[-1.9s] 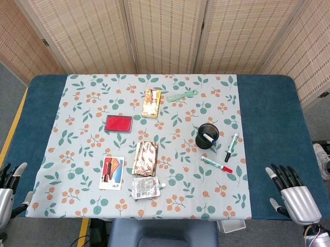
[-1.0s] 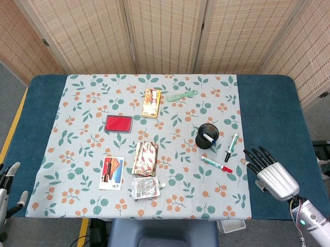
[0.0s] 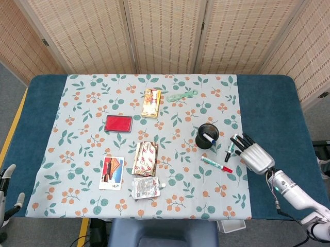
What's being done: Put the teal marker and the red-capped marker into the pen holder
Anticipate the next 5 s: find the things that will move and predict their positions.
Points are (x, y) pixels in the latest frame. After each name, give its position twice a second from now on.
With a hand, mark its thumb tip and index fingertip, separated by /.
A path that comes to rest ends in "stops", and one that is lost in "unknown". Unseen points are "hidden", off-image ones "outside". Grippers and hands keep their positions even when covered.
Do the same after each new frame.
teal marker with black cap: (232, 148) (232, 148) (232, 148) (233, 149) (237, 148) (240, 143) (221, 136) (208, 134) (208, 138) stops
left robot hand: (23, 193)/(14, 165) (22, 193)/(13, 165) (21, 193)/(13, 165) (20, 193)/(12, 164) (18, 193)/(9, 164) (20, 192)/(11, 164) (19, 192)/(11, 164) (17, 192)/(7, 164) (18, 192)/(8, 163) (19, 191)/(10, 162) (19, 190)/(11, 161)
right robot hand: (238, 155)/(235, 151) (232, 153)/(229, 149) (228, 152)/(224, 147) (227, 152)/(223, 147) (231, 151)/(226, 146) (237, 146)/(233, 141) (219, 140)/(222, 134) (205, 135)/(207, 126) (212, 138)/(215, 113) (231, 154)/(233, 128) (246, 173)/(246, 158)

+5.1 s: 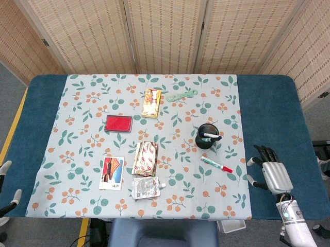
red-capped marker: (217, 164) (217, 164) (217, 164) (217, 164) (217, 164) (217, 164) (216, 165) (215, 165) (222, 157) (220, 142) (213, 128)
left robot hand: (20, 190)/(11, 161) (19, 190)/(9, 161) (14, 190)/(4, 161) (12, 191)/(0, 164) (10, 192)/(0, 165) stops
right robot hand: (247, 175)/(247, 164) (236, 174)/(237, 164) (226, 170)/(228, 161) (213, 168)/(215, 158) (209, 165)/(211, 157) (208, 165)/(210, 156) (207, 165)/(210, 158) (206, 165)/(208, 157) (216, 159)/(218, 151) (216, 143)/(219, 135) (209, 127)/(212, 121)

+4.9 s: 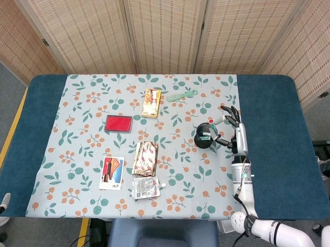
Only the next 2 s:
red-capped marker: (214, 130) (205, 121) (204, 136) stops
left robot hand: (9, 193)/(0, 166) (5, 194)/(0, 167) (2, 195)/(0, 167) (4, 193)/(0, 166) (7, 192)/(0, 165)
right robot hand: (210, 129)/(213, 123) (202, 120)/(205, 114) (197, 127)/(206, 105) (224, 148)/(233, 115) (260, 170)/(269, 137)

